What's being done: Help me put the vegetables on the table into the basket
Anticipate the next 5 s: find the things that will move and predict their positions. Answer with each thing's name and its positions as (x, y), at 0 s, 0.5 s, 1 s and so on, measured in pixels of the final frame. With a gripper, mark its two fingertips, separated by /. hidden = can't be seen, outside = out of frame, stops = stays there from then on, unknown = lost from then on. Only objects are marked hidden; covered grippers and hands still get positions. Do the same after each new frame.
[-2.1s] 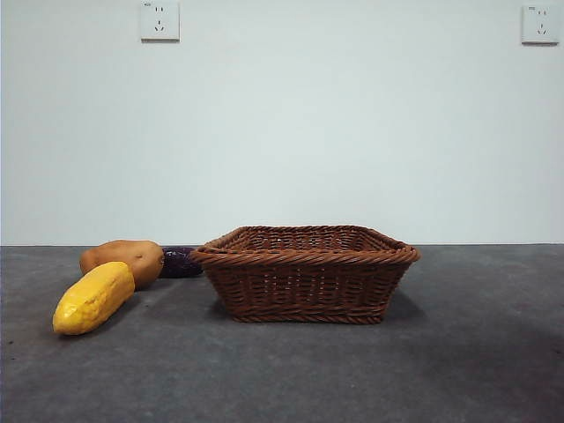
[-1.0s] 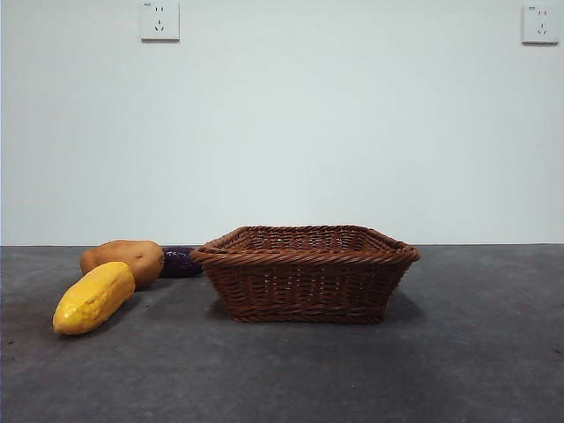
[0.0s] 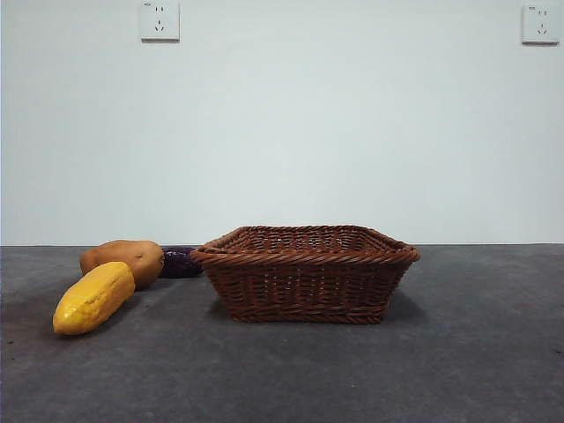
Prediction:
brown wicker basket: (305, 272) (305, 272) (305, 272) (305, 272) (318, 273) (349, 174) (392, 45) (415, 7) (425, 6) (431, 48) (408, 156)
yellow corn cob: (93, 298) (93, 298) (93, 298) (93, 298) (93, 298) (93, 298) (93, 298) (93, 298) (96, 298) (97, 211) (153, 55)
left gripper: outside outside outside outside outside (7, 156)/(86, 115) (42, 217)/(123, 190) (50, 285)/(138, 273) (68, 294)/(134, 293) (86, 199)/(136, 203) (81, 85)/(137, 90)
right gripper: outside outside (438, 57)/(511, 100) (354, 195)/(417, 220) (355, 249)/(386, 258) (380, 151)/(392, 150) outside outside outside outside (433, 112)/(448, 113)

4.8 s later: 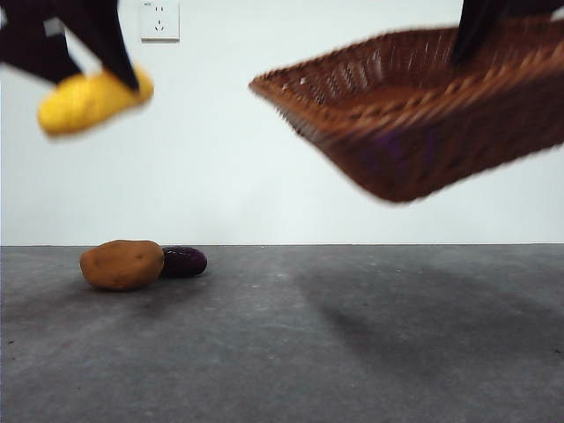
brown wicker basket: (432, 103) (379, 218) (370, 214) (364, 212) (370, 182) (377, 93) (378, 68) (378, 67) (386, 114) (373, 168) (371, 185)
yellow corn cob: (95, 100) (222, 4) (290, 113) (344, 198) (349, 168) (364, 77) (371, 52) (408, 54) (421, 102) (396, 167) (395, 185)
brown potato: (122, 264) (122, 264) (122, 264) (122, 264) (122, 264) (122, 264) (119, 265) (116, 265) (103, 168) (194, 24) (284, 142)
left gripper: (81, 85)/(137, 90) outside outside (245, 162)/(320, 110) (69, 93)/(127, 80) (86, 192)/(113, 198) (117, 253)/(130, 261) (122, 268)/(136, 277) (110, 168)/(128, 175) outside (270, 141)/(320, 141)
right gripper: (453, 64)/(467, 65) (410, 169)/(426, 168) (403, 167)/(420, 165) (398, 165)/(415, 163) (398, 138)/(415, 137) (400, 53)/(415, 53) (401, 29)/(416, 28) (400, 31)/(415, 30) (407, 74)/(422, 73) (393, 123)/(409, 122) (388, 141)/(405, 138)

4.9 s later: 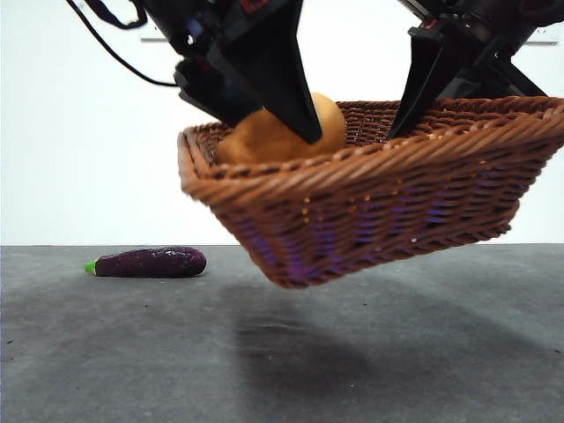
brown wicker basket: (371, 185) (371, 184) (374, 183) (425, 122) (447, 118) (451, 121) (456, 124) (458, 130) (445, 111) (438, 118) (431, 131)
yellow corn cob: (395, 185) (396, 185) (400, 184) (447, 119) (469, 113) (472, 115) (475, 118) (472, 119) (460, 102) (456, 115) (452, 133)
brown potato: (281, 141) (295, 147) (301, 147) (372, 80) (399, 75) (402, 79) (411, 78) hidden hidden hidden hidden
purple eggplant: (148, 263) (148, 263) (148, 263) (148, 263) (148, 263) (148, 263) (126, 258) (127, 27) hidden hidden hidden
left gripper: (269, 141)/(316, 141) (277, 143)/(339, 139) (223, 45)/(265, 36) (162, 123)/(178, 126) (164, 225)/(175, 231) (166, 261)/(174, 268) (152, 258)/(158, 265) outside outside outside outside
right gripper: (388, 141)/(405, 138) (389, 141)/(406, 138) (392, 139)/(408, 136) (449, 83)/(465, 83) (471, 73)/(487, 73) (474, 74)/(490, 74) (480, 76)/(495, 76) (492, 91)/(508, 91) outside outside outside

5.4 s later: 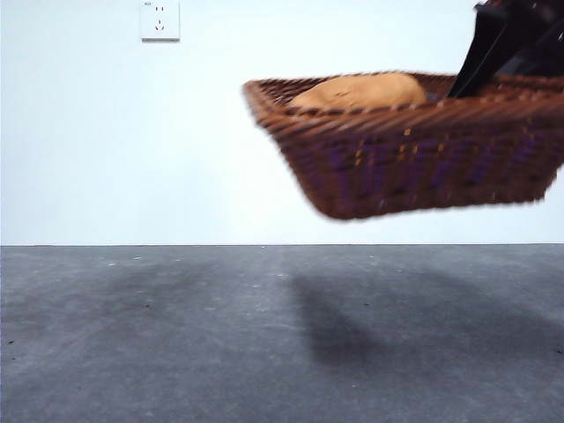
brown wicker basket: (420, 143) (480, 224) (476, 273) (474, 281) stops
yellow corn cob: (445, 141) (518, 211) (512, 272) (507, 286) stops
brown potato: (357, 104) (442, 203) (443, 253) (446, 258) stops
purple eggplant: (375, 108) (451, 202) (448, 255) (449, 267) stops
right gripper: (446, 104)/(460, 105) (517, 188)/(529, 189) (511, 248)/(524, 250) (507, 237)/(532, 243) (500, 197)/(543, 211) outside outside outside outside outside outside

